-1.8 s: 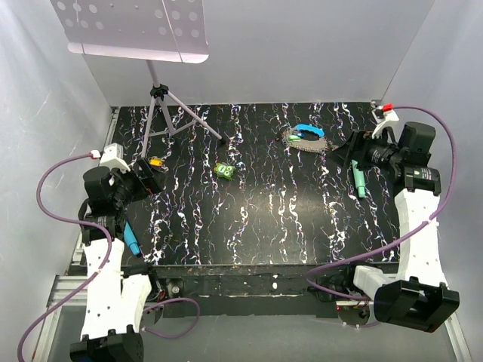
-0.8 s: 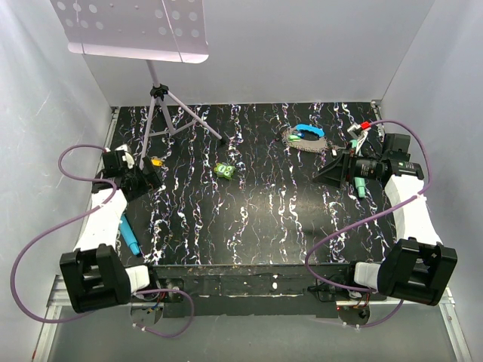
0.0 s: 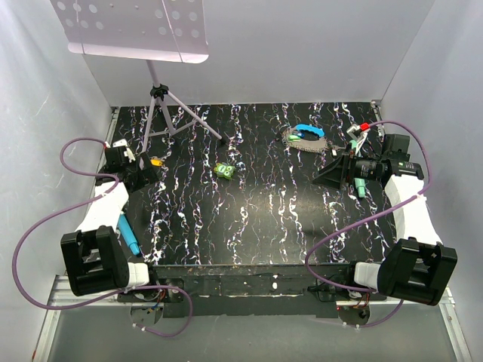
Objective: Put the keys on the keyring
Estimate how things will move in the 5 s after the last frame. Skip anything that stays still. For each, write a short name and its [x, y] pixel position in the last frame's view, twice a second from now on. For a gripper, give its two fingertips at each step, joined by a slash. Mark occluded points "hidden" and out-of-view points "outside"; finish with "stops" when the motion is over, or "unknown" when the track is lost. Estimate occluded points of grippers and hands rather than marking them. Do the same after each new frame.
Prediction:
key with black tag: hidden hidden hidden hidden hidden hidden hidden [140, 182] [152, 184] [173, 189] [212, 206]
robot's left gripper: [129, 188]/[154, 177] [126, 193]/[149, 181] [126, 193]/[150, 181] [127, 195]/[150, 184] [128, 191]/[146, 183] [130, 185]/[138, 182] [131, 184]/[136, 182] [133, 185]/[135, 184] [136, 184]/[138, 184] [174, 187]/[176, 187] [210, 202]/[211, 202]

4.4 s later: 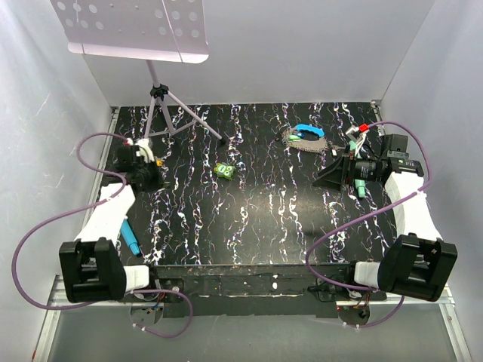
key with black tag: [165, 186] [203, 203] [242, 220] [261, 229] [274, 233] [262, 237] [245, 242] [230, 246] [233, 241] [252, 238] [274, 229]
robot's left gripper: [163, 185]/[165, 184] [202, 199]/[204, 200] [241, 216]/[242, 217] [266, 227]/[267, 229] [274, 231]/[275, 232] [271, 231]/[272, 232] [239, 239]/[240, 239] [230, 243]/[231, 244] [234, 236]/[235, 237] [255, 236]/[257, 237] [281, 226]/[282, 227]

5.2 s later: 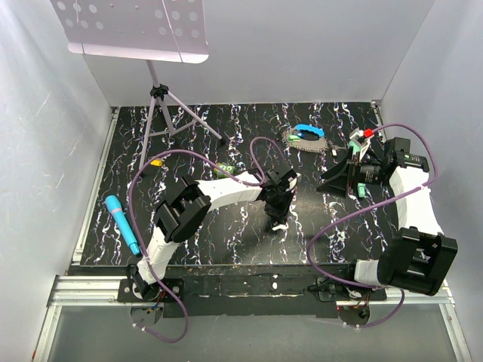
key with black tag: [279, 226] [279, 225] [280, 223] [281, 222] [281, 222] [281, 222] [281, 222] [280, 224] [300, 228] [320, 241] [311, 232]
robot's left gripper: [283, 223]/[285, 223] [279, 219]/[285, 221] [233, 191]/[257, 200] [219, 203]/[240, 211] [217, 205]/[238, 212] [216, 208]/[236, 215] [216, 208]/[236, 215] [216, 208]/[236, 215] [228, 210]/[243, 219] [232, 217]/[245, 229] [227, 215]/[241, 227]
robot's right gripper: [317, 186]/[321, 176] [317, 187]/[321, 176] [316, 200]/[317, 178] [296, 217]/[289, 206] [293, 220]/[286, 212] [288, 220]/[284, 215] [287, 220]/[285, 218] [286, 220]/[286, 220] [305, 224]/[305, 224] [320, 236]/[320, 236] [306, 227]/[306, 227]

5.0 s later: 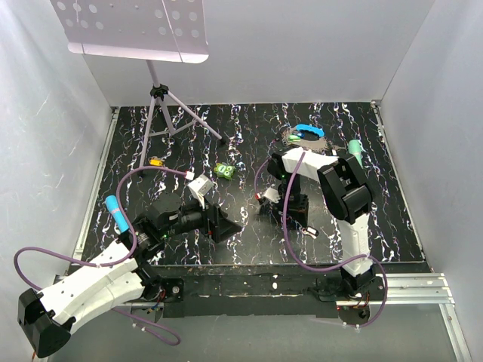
robot's left gripper: [227, 215]/[241, 227] [226, 216]/[241, 228] [225, 216]/[239, 228] [215, 209]/[233, 221] [199, 188]/[223, 197] [173, 184]/[197, 191] stops
robot's right gripper: [305, 227]/[305, 227] [303, 227]/[303, 227] [296, 223]/[297, 221] [298, 211]/[300, 207] [306, 169]/[311, 164] [310, 140]/[317, 136] [317, 140]/[325, 137] [321, 143]/[329, 140] [323, 146]/[331, 143] stops

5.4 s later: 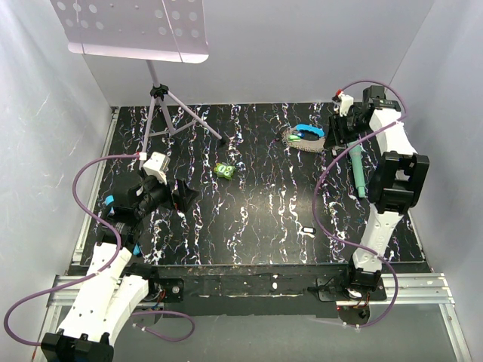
robot's right gripper: [325, 147]/[333, 145] [325, 146]/[333, 144] [326, 144]/[334, 142] [328, 143]/[333, 142] [323, 146]/[326, 145] [321, 148]/[323, 147] stops

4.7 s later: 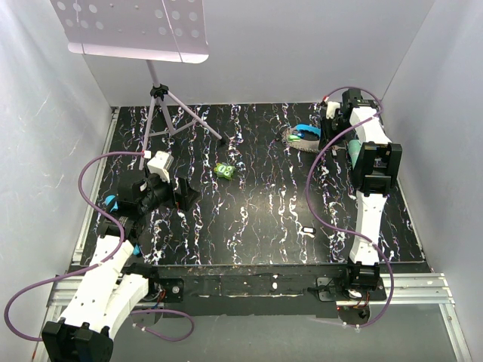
metal keyring holder with blue handle: [305, 139] [305, 139] [305, 139] [305, 139] [305, 139] [305, 139] [304, 138] [304, 139] [297, 160] [280, 184] [274, 189]
robot's right gripper: [320, 149]/[322, 149] [320, 149]/[323, 149] [327, 148]/[330, 147] [325, 148]/[329, 146] [323, 150]/[328, 148] [322, 149]/[326, 148] [323, 152]/[326, 150] [321, 150]/[321, 150] [317, 165]/[317, 165] [299, 198]/[299, 198] [292, 193]/[294, 192]

